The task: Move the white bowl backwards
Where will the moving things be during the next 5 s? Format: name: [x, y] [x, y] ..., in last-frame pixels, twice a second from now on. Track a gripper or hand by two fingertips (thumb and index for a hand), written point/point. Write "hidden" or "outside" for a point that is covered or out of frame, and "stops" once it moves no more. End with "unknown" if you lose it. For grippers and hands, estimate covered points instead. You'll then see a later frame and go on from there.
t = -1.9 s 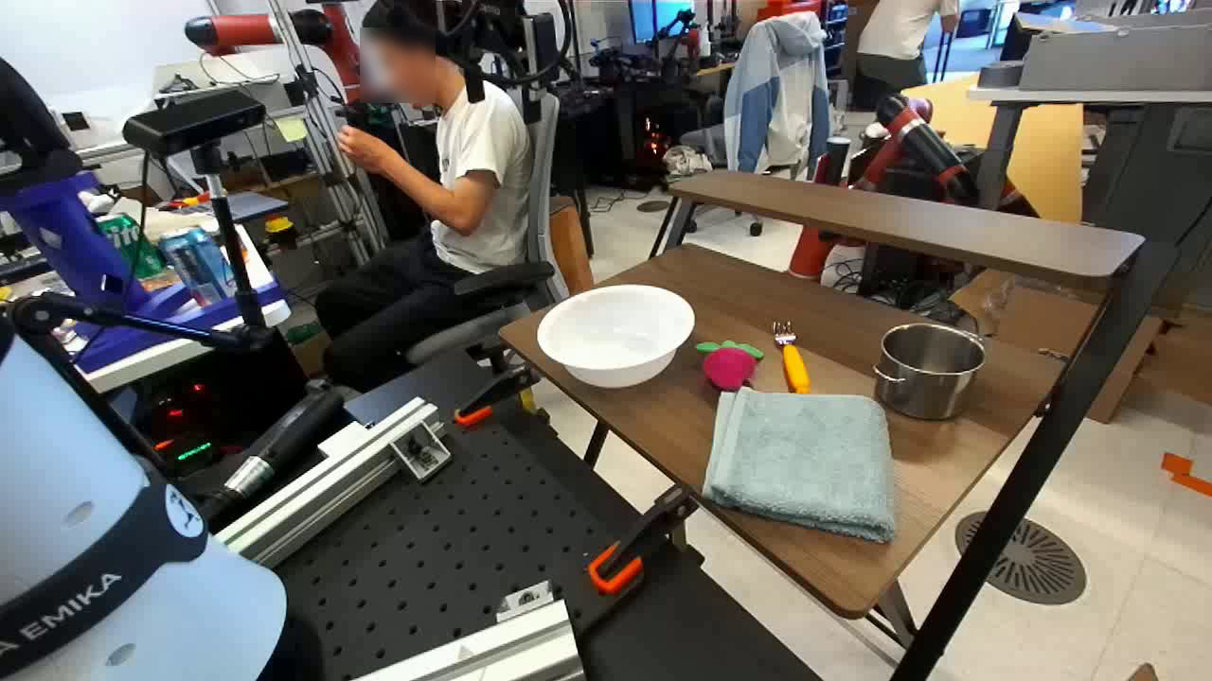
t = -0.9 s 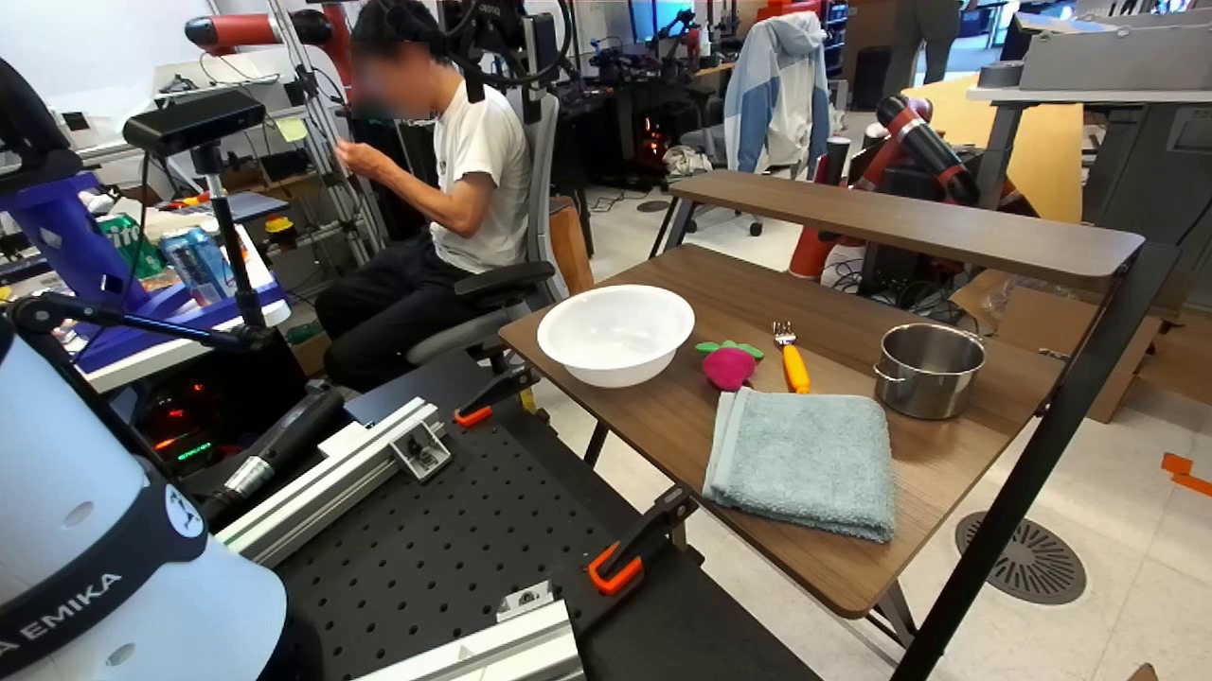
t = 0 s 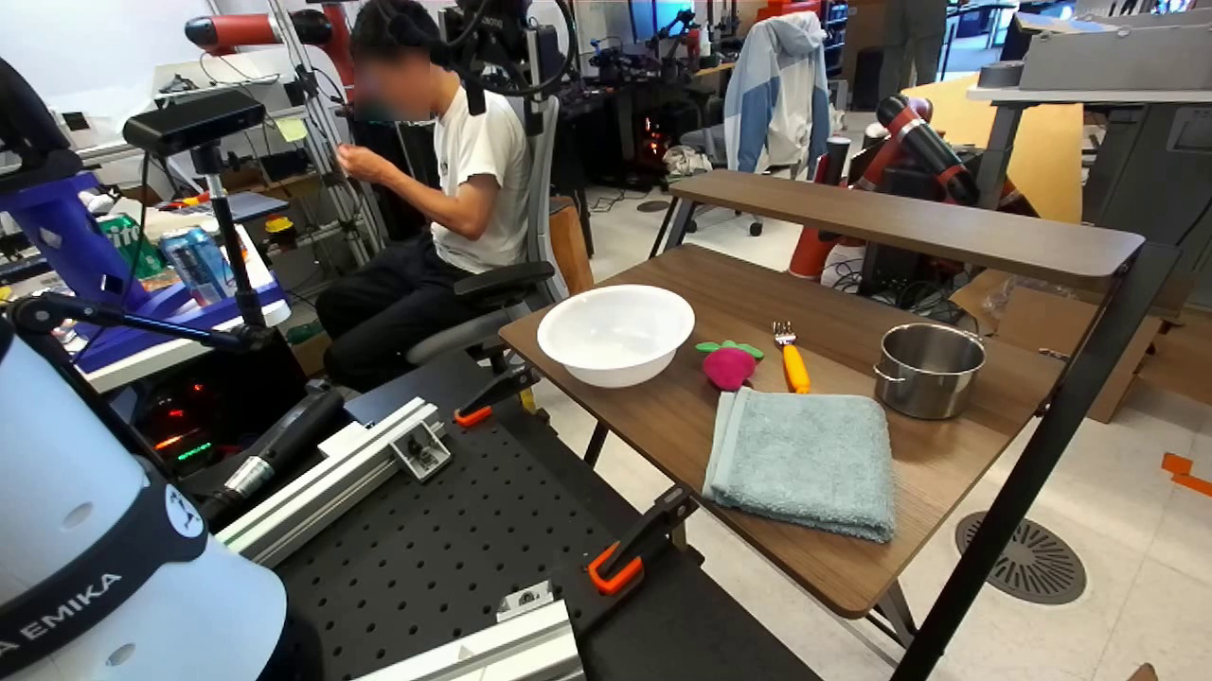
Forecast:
hand on the left: [347, 149]/[341, 146] [348, 151]/[343, 147] [342, 160]/[335, 157] [333, 168]/[325, 166] [300, 165]/[290, 164] [266, 163]/[255, 163] [227, 173]/[215, 175] [187, 182]/[174, 187] [174, 187]/[161, 193] [171, 190]/[157, 195] [183, 194]/[169, 198]
hand on the right: [345, 146]/[337, 149] [348, 147]/[339, 153] [341, 156]/[331, 162] [331, 165]/[322, 170] [297, 167]/[287, 171] [262, 169]/[251, 173] [221, 180]/[210, 186] [180, 191]/[169, 200] [168, 196]/[157, 205] [164, 198]/[154, 208] [179, 206]/[170, 216]
gripper: [534, 132]/[481, 114] [548, 196]/[492, 172] [592, 266]/[538, 234] [632, 339]/[586, 293] [640, 395]/[604, 334] [648, 421]/[617, 357] [657, 395]/[628, 337] [661, 395]/[634, 340] [652, 392]/[637, 362] [646, 380]/[644, 376] [645, 381]/[643, 377]

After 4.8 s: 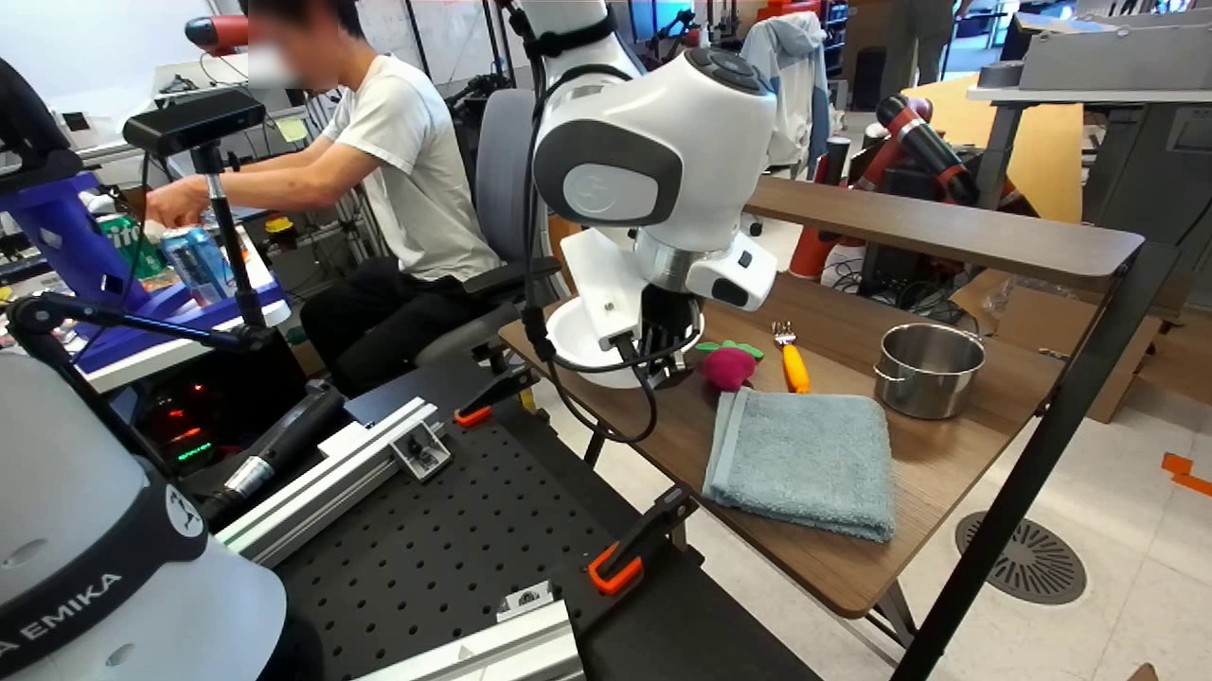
white bowl: [623, 337] [633, 317] [649, 290] [678, 246] [688, 218] [677, 226] [671, 246] [671, 254] stops
hand on the left: [165, 191]/[150, 195] [211, 198]/[198, 204] [243, 203]/[232, 210] [240, 205]/[230, 212] [243, 204]/[232, 212] [233, 210]/[217, 217] [238, 198]/[220, 203] [244, 171]/[225, 182] [243, 158]/[225, 174] stops
hand on the right: [155, 200]/[146, 212] [215, 214]/[207, 223] [258, 224]/[250, 232] [259, 227]/[251, 235] [273, 226]/[264, 234] [278, 224]/[268, 230] [275, 214]/[267, 221] [274, 199]/[266, 206] [276, 187]/[269, 194] stops
gripper: [645, 381]/[643, 376] [647, 378]/[645, 374] [672, 332]/[670, 328] [708, 283]/[706, 279] [714, 252]/[712, 249] [698, 256]/[696, 252] [688, 279]/[686, 276] [691, 284]/[689, 281] [692, 287]/[690, 285] [693, 288]/[691, 284] [697, 298]/[683, 275]

